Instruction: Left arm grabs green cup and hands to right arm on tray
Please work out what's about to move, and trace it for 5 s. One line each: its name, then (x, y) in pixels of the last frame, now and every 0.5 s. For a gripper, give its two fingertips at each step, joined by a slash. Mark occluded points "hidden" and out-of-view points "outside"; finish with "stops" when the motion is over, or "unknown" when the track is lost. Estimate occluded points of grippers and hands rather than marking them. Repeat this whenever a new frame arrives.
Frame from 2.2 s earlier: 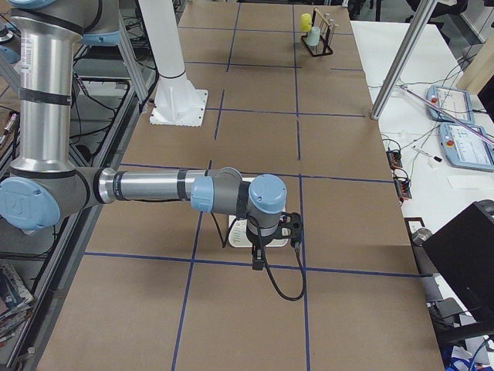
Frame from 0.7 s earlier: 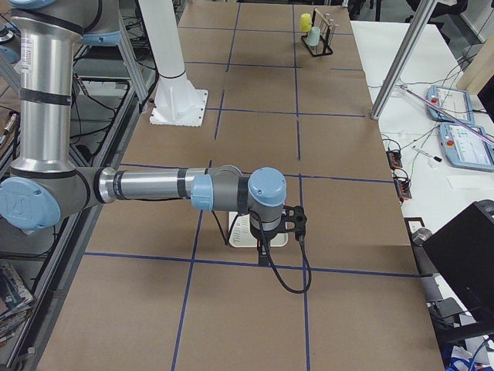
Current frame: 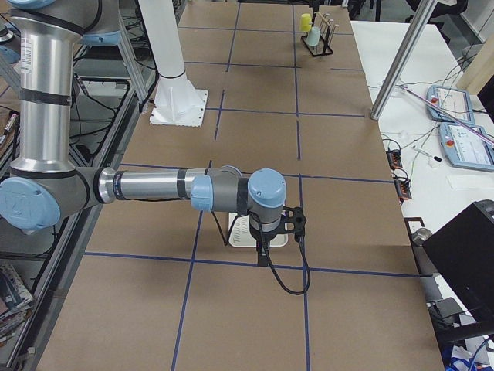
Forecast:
pale green cup: (313, 36) (313, 36) (313, 36) (313, 36) (313, 36) (313, 36) (314, 34) (314, 29) (312, 26) (309, 23) (307, 27)
robot's left gripper: (310, 10)/(313, 19) (315, 23)/(319, 32) (314, 29)/(318, 38) (312, 31)/(315, 40) (312, 31)/(315, 40) (312, 30)/(315, 40) (314, 31)/(316, 38) (313, 24)/(315, 31) (305, 14)/(307, 21) (304, 11)/(307, 16) (302, 27)/(307, 29)
robot's right gripper: (262, 233)/(262, 261) (262, 233)/(262, 261) (262, 234)/(262, 261) (262, 234)/(261, 262) (262, 234)/(261, 262) (262, 234)/(261, 262) (262, 234)/(261, 262) (261, 235)/(261, 263) (262, 236)/(261, 263) (269, 221)/(271, 249) (287, 192)/(292, 217)

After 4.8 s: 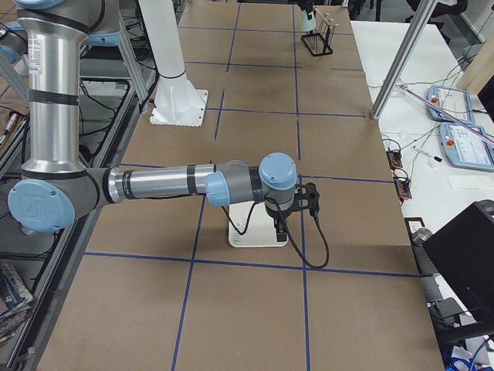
pale green cup: (308, 22) (305, 33) (302, 44) (293, 49) (281, 50) (264, 48) (250, 47) (248, 49) (247, 52) stops
robot's left gripper: (304, 19)/(309, 22) (300, 34)/(306, 34) (297, 46)/(304, 42) (289, 53)/(296, 46) (272, 53)/(279, 43) (253, 53)/(258, 41) (246, 53)/(250, 41) (245, 54)/(248, 42) (241, 59)/(245, 46) stops
robot's right gripper: (279, 208)/(282, 234) (294, 170)/(299, 195) (300, 135)/(303, 160) (294, 109)/(296, 133) (278, 79)/(281, 102) (260, 59)/(263, 82) (250, 49)/(251, 71) (246, 43)/(246, 65) (245, 42)/(244, 62) stops

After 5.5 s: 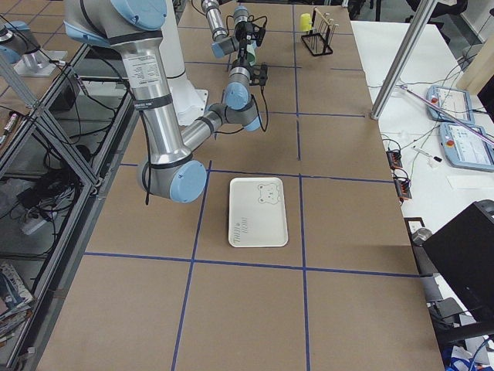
pale green cup: (246, 53) (246, 53) (245, 53) (245, 53) (245, 53) (245, 53) (245, 53) (245, 53) (244, 54) (248, 63) (263, 85)
robot's left gripper: (242, 60)/(246, 47) (241, 60)/(245, 48) (240, 61)/(244, 48) (240, 61)/(244, 48) (240, 61)/(244, 48) (240, 61)/(244, 48) (239, 62)/(245, 45) (239, 62)/(245, 44) (243, 60)/(248, 42) (259, 55)/(264, 37) (280, 55)/(285, 41)
robot's right gripper: (245, 43)/(244, 62) (246, 41)/(245, 60) (246, 41)/(245, 58) (246, 45)/(245, 54) (246, 46)/(245, 53) (246, 47)/(245, 51) (246, 49)/(246, 50) (246, 49)/(245, 49) (245, 49)/(245, 49) (248, 54)/(248, 55) (273, 72)/(273, 73)

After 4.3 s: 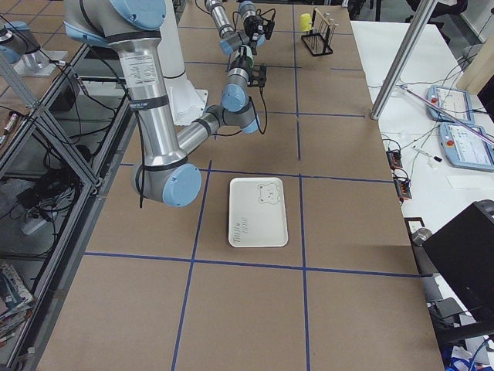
pale green cup: (243, 56) (259, 78) (274, 101) (290, 123) (283, 145) (275, 166) (271, 181) (266, 196) (262, 201) (259, 202) (259, 202)
robot's left gripper: (253, 56)/(258, 37) (274, 57)/(279, 40) (295, 40)/(300, 31) (301, 22)/(303, 20) (299, 8)/(298, 11) outside outside stops
robot's right gripper: (245, 51)/(245, 52) (265, 65)/(265, 66) (287, 89)/(287, 90) (291, 116)/(291, 116) (283, 134)/(283, 135) (274, 162)/(274, 163) (268, 181)/(268, 182) (263, 190)/(263, 190) (262, 193)/(262, 194) (258, 194)/(258, 196) (258, 186)/(260, 196)

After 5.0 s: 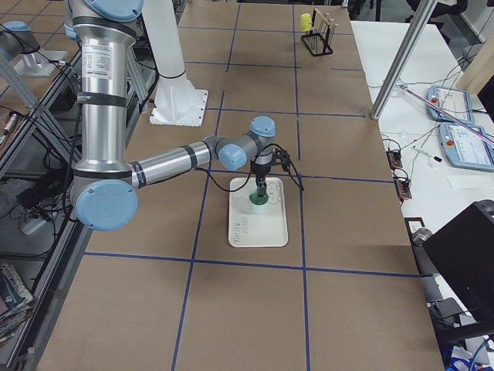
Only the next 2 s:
robot's right gripper: (258, 184)/(260, 196) (260, 168)/(264, 186) (269, 178)/(277, 197) (252, 217)/(258, 242) (249, 223)/(254, 248)

